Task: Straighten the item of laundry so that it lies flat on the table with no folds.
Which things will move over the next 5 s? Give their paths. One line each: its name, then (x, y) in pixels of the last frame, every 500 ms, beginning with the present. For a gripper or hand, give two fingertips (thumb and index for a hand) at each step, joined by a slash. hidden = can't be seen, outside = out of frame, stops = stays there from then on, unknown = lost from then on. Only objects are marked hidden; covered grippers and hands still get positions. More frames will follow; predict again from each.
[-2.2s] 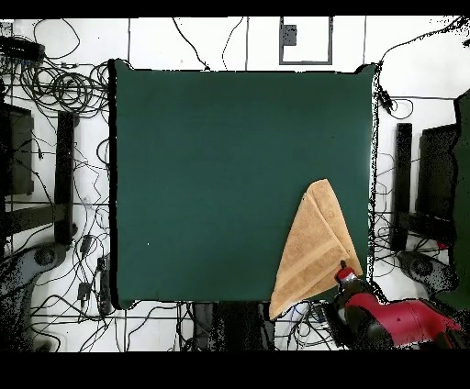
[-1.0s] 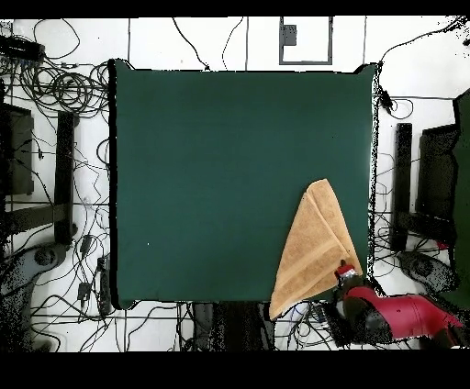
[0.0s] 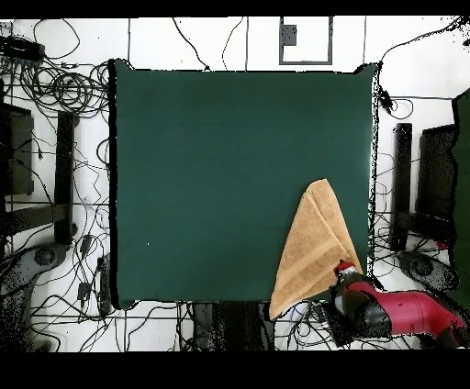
robot gripper: (342, 259)/(342, 271) (339, 254)/(340, 266) (339, 249)/(339, 261) (329, 246)/(330, 258) (326, 246)/(327, 257) (325, 245)/(327, 257) (325, 246)/(327, 257) (326, 247)/(327, 257) (327, 252)/(328, 256) (327, 247)/(328, 258) (327, 247)/(328, 258)

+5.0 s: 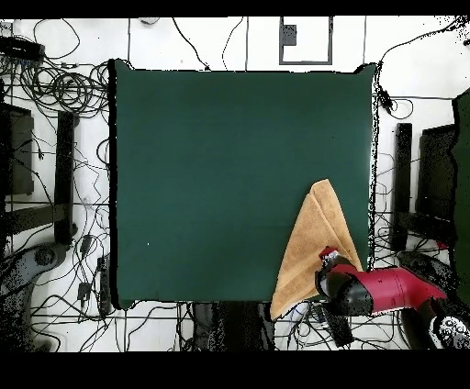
orange towel: (316, 251) (316, 251) (316, 251) (316, 251) (316, 251) (316, 251) (316, 252) (316, 252) (314, 250) (309, 247) (305, 245)
robot gripper: (327, 247)/(328, 258) (324, 247)/(326, 258) (322, 247)/(325, 258) (322, 247)/(324, 258) (322, 249)/(324, 257) (323, 252)/(325, 256) (324, 253)/(325, 256) (324, 253)/(325, 256) (316, 250)/(317, 252) (297, 240)/(297, 243) (270, 228)/(271, 231)

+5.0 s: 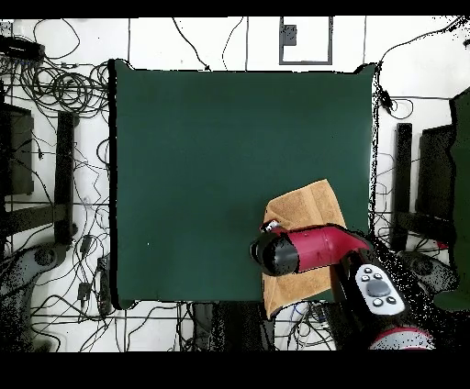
orange towel: (305, 245) (303, 245) (303, 245) (299, 246) (290, 246) (287, 246) (286, 246) (285, 249) stops
robot gripper: (270, 228)/(271, 231) (256, 223)/(257, 226) (256, 222)/(257, 225) (248, 225)/(248, 228) (235, 232)/(235, 235) (231, 239)/(232, 242) (229, 239)/(230, 242) (229, 238)/(230, 241) (231, 236)/(232, 243) (231, 234)/(233, 245) (236, 236)/(238, 247)

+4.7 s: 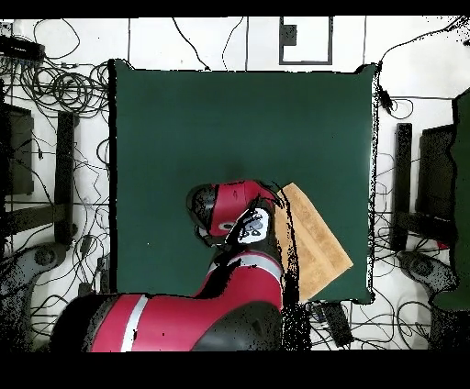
robot gripper: (231, 234)/(233, 245) (239, 237)/(241, 248) (261, 249)/(263, 260) (286, 254)/(288, 265) (292, 244)/(293, 256) (289, 231)/(290, 243) (274, 226)/(275, 238) (259, 231)/(261, 243) (254, 240)/(255, 252) (254, 244)/(256, 256) (249, 244)/(254, 256)
human hand: outside (427, 56)/(421, 73) (378, 56)/(381, 68) (407, 92)/(413, 102) outside outside outside outside outside outside outside

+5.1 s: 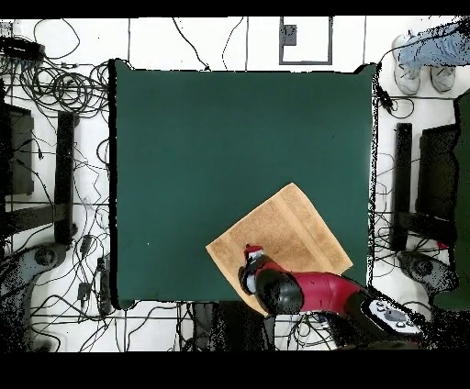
robot gripper: (248, 244)/(253, 255) (238, 248)/(244, 259) (231, 265)/(237, 275) (240, 271)/(246, 281) (248, 270)/(254, 280) (256, 271)/(262, 281) (264, 264)/(270, 274) (272, 257)/(277, 268) (280, 256)/(284, 267) (284, 257)/(288, 268) (291, 256)/(294, 268)

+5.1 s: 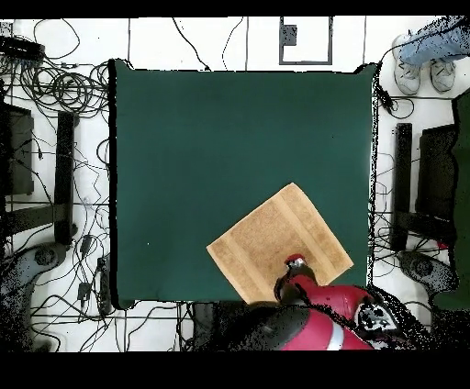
robot gripper: (292, 256)/(295, 268) (302, 252)/(304, 264) (311, 245)/(312, 257) (316, 238)/(316, 250) (318, 219)/(318, 231) (315, 203)/(314, 214) (311, 192)/(309, 204) (304, 190)/(303, 202) (295, 195)/(294, 206) (282, 196)/(283, 208) (277, 196)/(279, 208)

